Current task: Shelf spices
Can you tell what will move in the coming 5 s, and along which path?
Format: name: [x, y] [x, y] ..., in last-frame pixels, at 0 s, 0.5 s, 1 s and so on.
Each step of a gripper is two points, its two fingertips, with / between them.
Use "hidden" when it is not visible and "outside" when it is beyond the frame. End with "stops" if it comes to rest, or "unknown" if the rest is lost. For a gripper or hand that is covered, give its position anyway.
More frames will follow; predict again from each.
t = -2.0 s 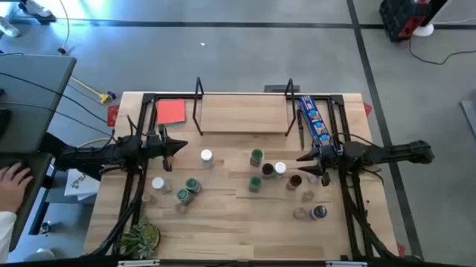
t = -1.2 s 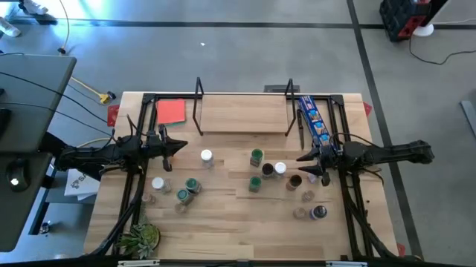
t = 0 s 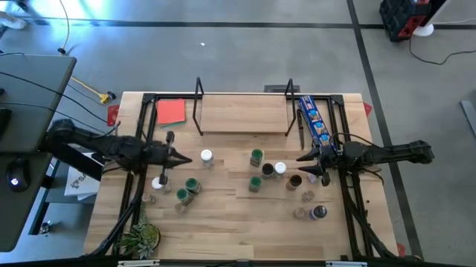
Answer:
robot's left gripper: [194, 162]/[194, 162] [229, 168]/[228, 176] [259, 144]/[254, 157] [262, 144]/[258, 156] [264, 151]/[260, 164] [263, 150]/[260, 163] [263, 150]/[261, 162] [265, 144]/[263, 157] [263, 145]/[263, 158] [259, 145]/[263, 157] [264, 146]/[267, 160]

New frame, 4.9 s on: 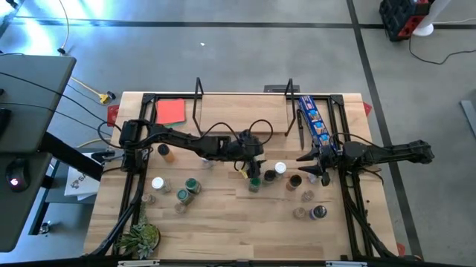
robot's left gripper: [263, 146]/[266, 160] [253, 161]/[254, 175] [248, 146]/[255, 157] [249, 149]/[255, 160] [268, 162]/[272, 176] [271, 165]/[274, 179] [268, 169]/[271, 183] [270, 170]/[273, 183] [274, 173]/[275, 183] [266, 144]/[269, 154] [228, 87]/[234, 94]

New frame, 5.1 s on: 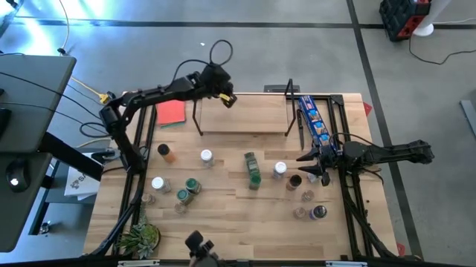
robot's left gripper: [226, 85]/[232, 91] [223, 86]/[230, 90] [223, 88]/[230, 93] [220, 87]/[228, 94] [216, 83]/[225, 90] [213, 82]/[223, 89] [229, 97]/[237, 107] [221, 141]/[228, 151] [194, 132]/[202, 141] [190, 134]/[197, 142] [191, 135]/[198, 144]
robot's right gripper: [298, 168]/[296, 161] [298, 168]/[296, 161] [298, 168]/[296, 161] [298, 168]/[296, 161] [298, 168]/[296, 161] [298, 168]/[296, 161] [298, 168]/[296, 161] [306, 165]/[302, 158] [303, 145]/[303, 138] [294, 174]/[296, 159] [293, 191]/[295, 176]

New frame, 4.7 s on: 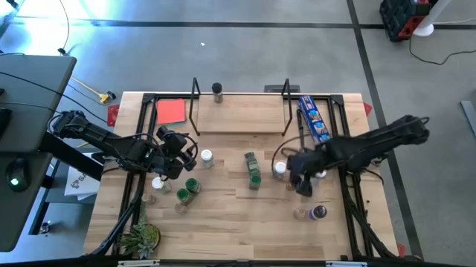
black-capped red-brown spice jar: [294, 182] [293, 182] [292, 182] hidden hidden [217, 117] [218, 117] hidden hidden hidden hidden
robot's right gripper: [293, 187]/[294, 172] [292, 192]/[295, 176] [299, 185]/[300, 175] [249, 139]/[249, 130] [226, 121]/[227, 113] [218, 120]/[220, 108] [217, 114]/[220, 102] [210, 110]/[210, 107] [211, 108]/[211, 108] [212, 100]/[212, 100] [216, 99]/[216, 99]

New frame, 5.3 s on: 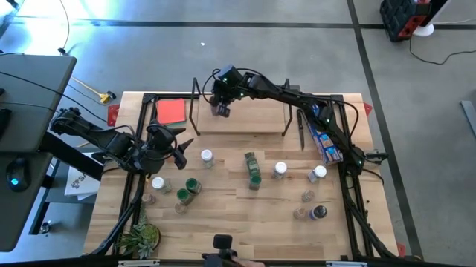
robot's left gripper: [186, 129]/[194, 139] [186, 129]/[194, 139] [186, 129]/[194, 139] [186, 129]/[194, 139] [187, 130]/[194, 139] [187, 130]/[194, 139] [187, 131]/[194, 140] [192, 139]/[198, 149] [203, 151]/[209, 161] [206, 159]/[212, 169] [206, 158]/[212, 169]
robot's right gripper: [215, 99]/[215, 99] [217, 96]/[217, 96] [218, 94]/[218, 94] [219, 95]/[219, 95] [217, 96]/[217, 96] [216, 95]/[216, 95] [238, 107]/[238, 107] [293, 164]/[293, 164] [315, 221]/[313, 217] [318, 219]/[312, 206] [323, 217]/[318, 204]

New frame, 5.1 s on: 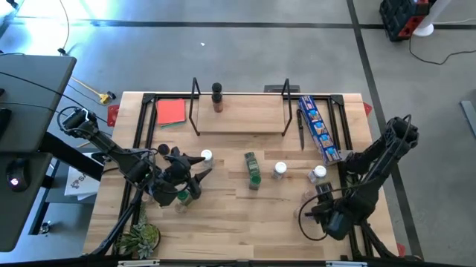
black-capped jar with purple label: [318, 213] [313, 215] hidden hidden hidden hidden [231, 199] [232, 200] [231, 197] [225, 185] [228, 183]
robot's left gripper: [206, 158]/[212, 169] [207, 159]/[213, 169] [208, 161]/[213, 172] [203, 176]/[207, 187] [199, 182]/[202, 193] [208, 187]/[210, 199] [232, 196]/[232, 211] [232, 186]/[234, 201] [234, 189]/[237, 203] [235, 197]/[230, 211] [235, 193]/[224, 201]
robot's right gripper: [323, 217]/[318, 204] [317, 221]/[314, 211] [278, 218]/[276, 206] [239, 213]/[237, 203] [232, 207]/[229, 193] [262, 198]/[260, 183] [279, 212]/[284, 196] [277, 211]/[283, 195] stops

